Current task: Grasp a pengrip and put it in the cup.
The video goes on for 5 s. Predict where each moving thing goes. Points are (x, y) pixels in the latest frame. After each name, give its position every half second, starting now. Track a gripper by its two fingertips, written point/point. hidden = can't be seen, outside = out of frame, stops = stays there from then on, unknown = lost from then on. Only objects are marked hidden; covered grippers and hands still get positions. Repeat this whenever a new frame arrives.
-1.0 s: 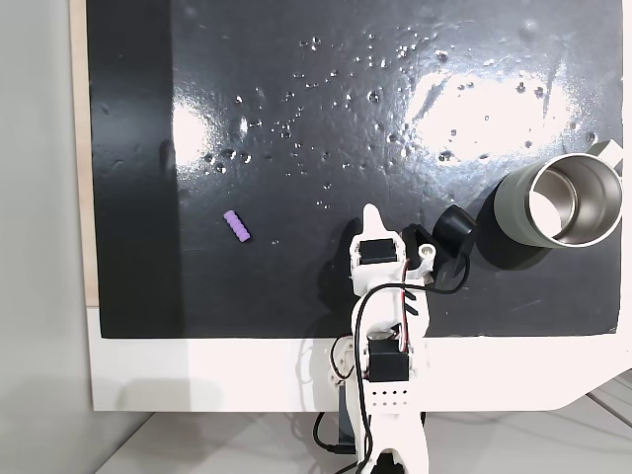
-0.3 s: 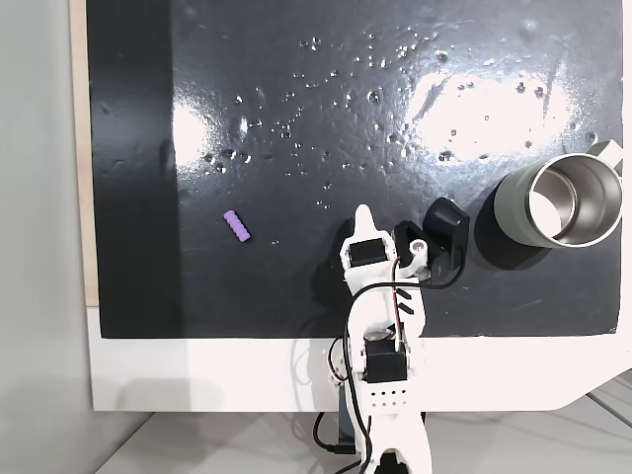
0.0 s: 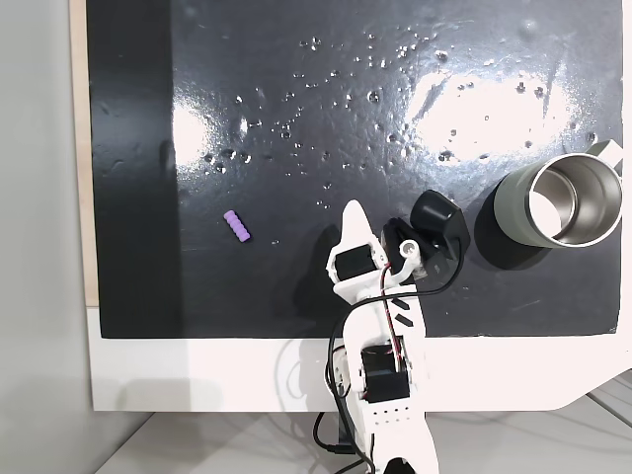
gripper: (360, 202)/(360, 202) (351, 207)/(351, 207) (307, 229)/(307, 229) (272, 236)/(272, 236) (253, 254)/(253, 254) (242, 243)/(215, 249) (249, 227)/(221, 235) (253, 220)/(226, 230) (251, 217)/(250, 218) (271, 185)/(269, 186) (435, 167)/(433, 166)

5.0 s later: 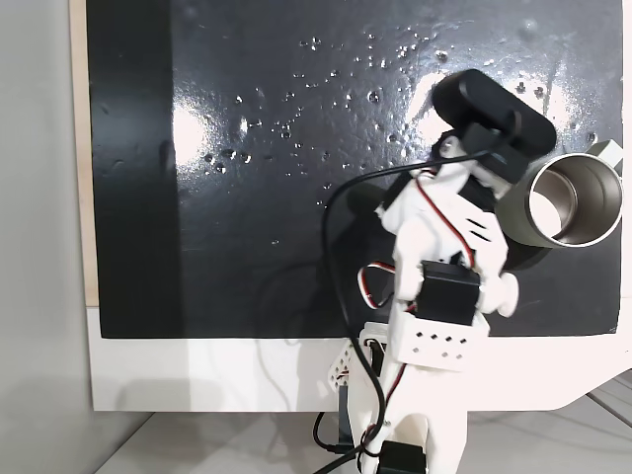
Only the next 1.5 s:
gripper: (435, 167)/(433, 166) (573, 205)/(573, 204) (595, 196)/(595, 195) (597, 198)/(590, 138)

